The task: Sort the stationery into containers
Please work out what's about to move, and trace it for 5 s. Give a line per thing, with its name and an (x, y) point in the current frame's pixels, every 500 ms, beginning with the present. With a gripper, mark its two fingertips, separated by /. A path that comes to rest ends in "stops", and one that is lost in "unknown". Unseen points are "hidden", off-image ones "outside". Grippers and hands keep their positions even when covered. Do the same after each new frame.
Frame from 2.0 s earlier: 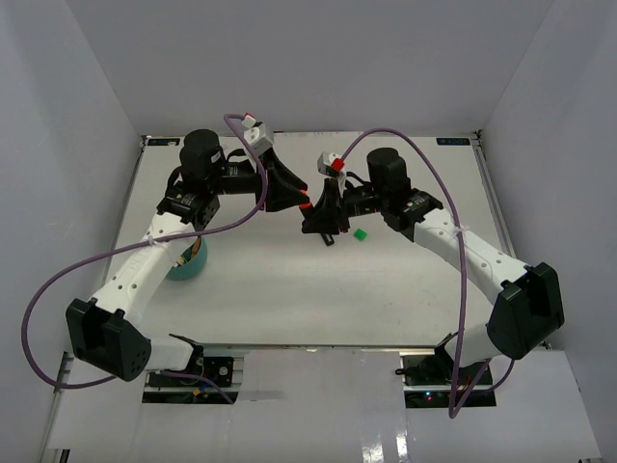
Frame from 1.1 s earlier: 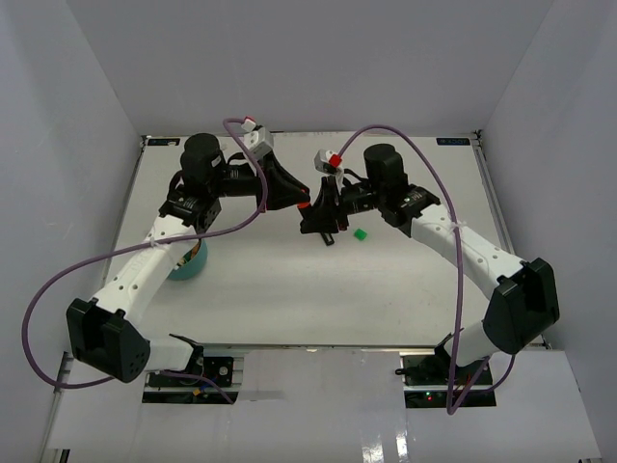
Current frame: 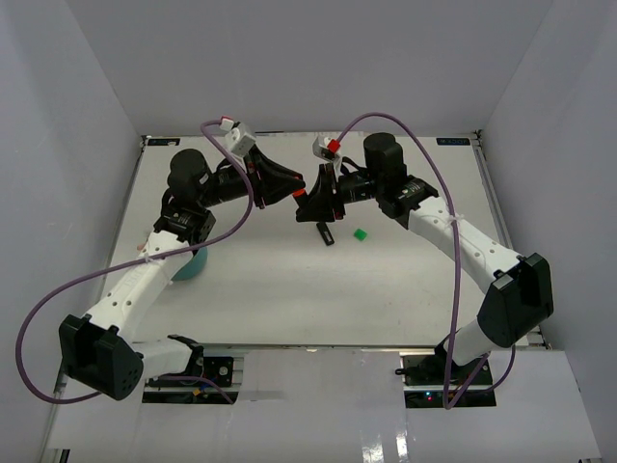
orange highlighter with black body: (304, 201) (303, 200) (302, 196) (300, 180) (298, 163) hidden (368, 329) (376, 333) (384, 335) (368, 316) (348, 294)
orange highlighter cap: (296, 183) (296, 182) (294, 178) (295, 176) (304, 191) (320, 235) (302, 233) (277, 236) (268, 235) stops
robot's left gripper: (304, 182)/(306, 186) (305, 182)/(306, 186) (304, 179)/(306, 184) (302, 168)/(304, 172) (308, 170)/(310, 174) (331, 231)/(332, 234) (304, 222)/(307, 223) (279, 226)/(283, 227) (270, 224)/(274, 225) stops
robot's right gripper: (295, 215)/(295, 211) (295, 214)/(294, 211) (294, 209)/(294, 206) (297, 192)/(296, 188) (309, 173)/(308, 169) (305, 157)/(305, 157) (330, 209)/(336, 203) (354, 285)/(377, 275) (364, 327)/(387, 319) (370, 328)/(381, 325) (348, 300)/(355, 296)

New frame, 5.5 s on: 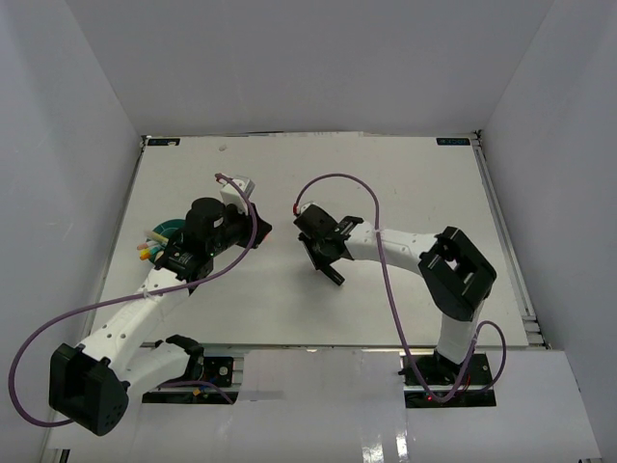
orange highlighter with black body: (329, 271) (330, 270) (330, 270) (330, 270) (330, 270) (330, 270) (327, 264) (324, 258) (321, 252) (318, 246) (315, 240)
orange highlighter cap: (264, 234) (267, 240) (275, 270) (276, 273) stops
robot's left gripper: (267, 224)/(271, 226) (271, 230)/(275, 232) (280, 264)/(284, 265) (281, 266)/(293, 273) (268, 234)/(291, 243) (252, 250)/(277, 252) (256, 257)/(278, 257) (265, 262)/(283, 260) (284, 240)/(296, 237) (299, 230)/(309, 228) (306, 225)/(313, 224)
robot's right gripper: (317, 263)/(323, 260) (313, 259)/(333, 248) (339, 281)/(358, 269) (335, 287)/(353, 274) (333, 286)/(349, 272) (333, 286)/(346, 273) (336, 283)/(344, 274) (335, 281)/(340, 276) (319, 259)/(325, 255) (314, 252)/(320, 248) (314, 253)/(319, 249)

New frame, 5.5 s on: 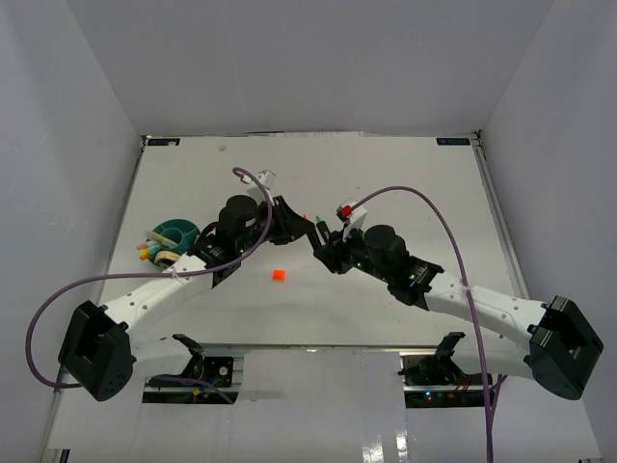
orange highlighter with black body: (312, 234) (319, 237) (325, 240) (327, 241) (329, 242) (330, 244) (331, 246) (333, 246) (335, 246) (344, 247) (353, 248)
robot's left gripper: (310, 225)/(314, 225) (312, 224)/(316, 225) (325, 230)/(327, 233) (328, 228)/(330, 232) (328, 232)/(329, 236) (328, 235)/(329, 239) (328, 235)/(329, 239) (327, 235)/(328, 240) (308, 224)/(320, 249) (276, 251)/(302, 250) (268, 281)/(287, 271)
robot's right gripper: (314, 252)/(320, 248) (315, 262)/(334, 243) (319, 268)/(327, 243) (313, 261)/(316, 244) (311, 255)/(312, 246) (312, 256)/(312, 252) (312, 257)/(312, 252) (312, 259)/(312, 255) (318, 256)/(319, 253) (333, 246)/(335, 244) (341, 254)/(343, 252)

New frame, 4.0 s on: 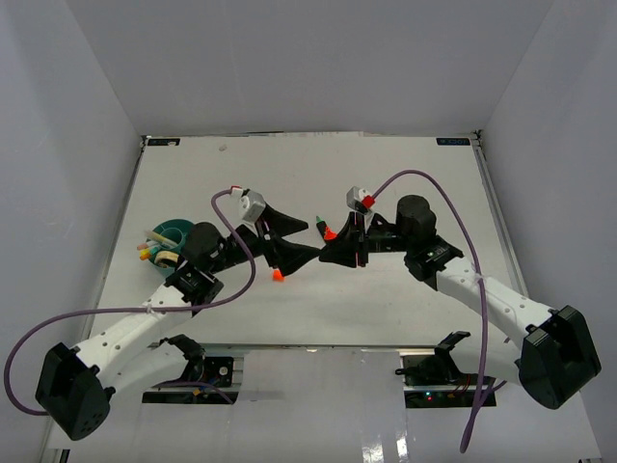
orange highlighter with black body: (335, 246) (345, 247) (354, 248) (355, 251) (357, 252) (357, 252) (356, 255) (350, 262) (339, 264) (333, 250) (326, 237)
orange highlighter cap: (279, 275) (279, 275) (279, 275) (279, 275) (279, 275) (278, 275) (276, 271) (276, 260) (287, 230) (301, 218) (315, 206)
robot's left gripper: (308, 224)/(320, 249) (276, 251)/(302, 250) (268, 281)/(287, 271) (272, 281)/(288, 265) (268, 281)/(281, 266) (273, 283)/(284, 270) (274, 276)/(280, 269) (273, 266)/(280, 260) (286, 228)/(294, 223) (307, 203)/(315, 202) (316, 208)/(325, 208)
robot's right gripper: (318, 256)/(319, 253) (333, 246)/(335, 244) (341, 254)/(343, 252) (342, 257)/(344, 254) (343, 258)/(345, 256) (343, 259)/(345, 256) (343, 262)/(344, 259) (338, 272)/(340, 269) (326, 275)/(327, 273) (313, 258)/(314, 256) (311, 244)/(313, 242)

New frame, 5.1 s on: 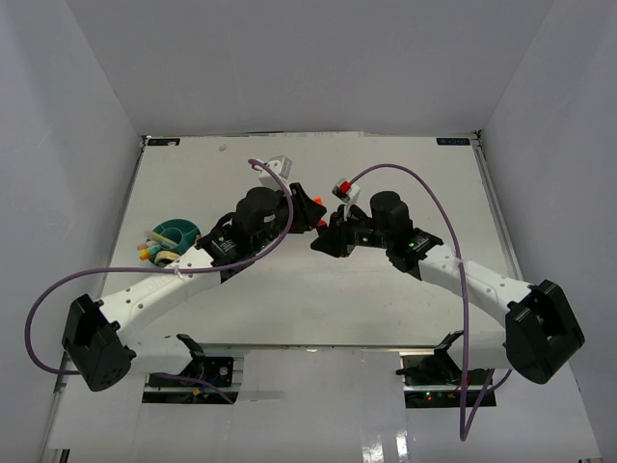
orange highlighter with black body: (325, 234) (325, 233) (325, 232) (326, 231) (326, 230) (326, 226) (326, 224) (331, 221) (335, 217) (331, 212) (329, 212)
orange highlighter cap: (317, 204) (314, 199) (315, 201) (318, 204) (320, 208) (321, 206) (322, 205) (326, 203) (330, 198) (325, 192) (324, 192)
robot's left gripper: (316, 208)/(325, 208) (312, 203)/(321, 203) (314, 205)/(322, 206) (317, 208)/(326, 209) (318, 213)/(326, 213) (320, 210)/(330, 212) (313, 210)/(332, 214) (292, 207)/(319, 219) (292, 181)/(309, 201) (313, 178)/(320, 202) (322, 179)/(327, 196)
robot's right gripper: (311, 244)/(313, 242) (311, 244)/(313, 242) (312, 241)/(314, 239) (313, 240)/(315, 238) (313, 238)/(315, 236) (313, 235)/(315, 232) (312, 232)/(314, 229) (316, 230)/(318, 227) (321, 225)/(322, 222) (317, 222)/(317, 219) (316, 223)/(316, 219)

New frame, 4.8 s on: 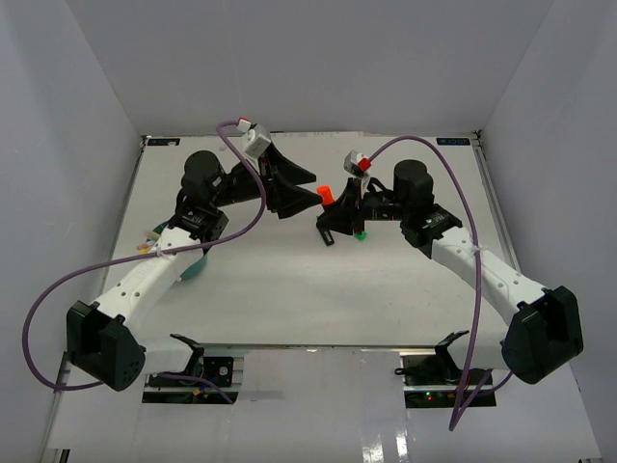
robot's left gripper: (316, 177)/(322, 198) (330, 183)/(334, 197) (334, 184)/(337, 194) (334, 185)/(337, 193) (331, 186)/(335, 194) (332, 194)/(335, 201) (332, 193)/(337, 203) (332, 190)/(338, 204) (333, 187)/(338, 198) stops

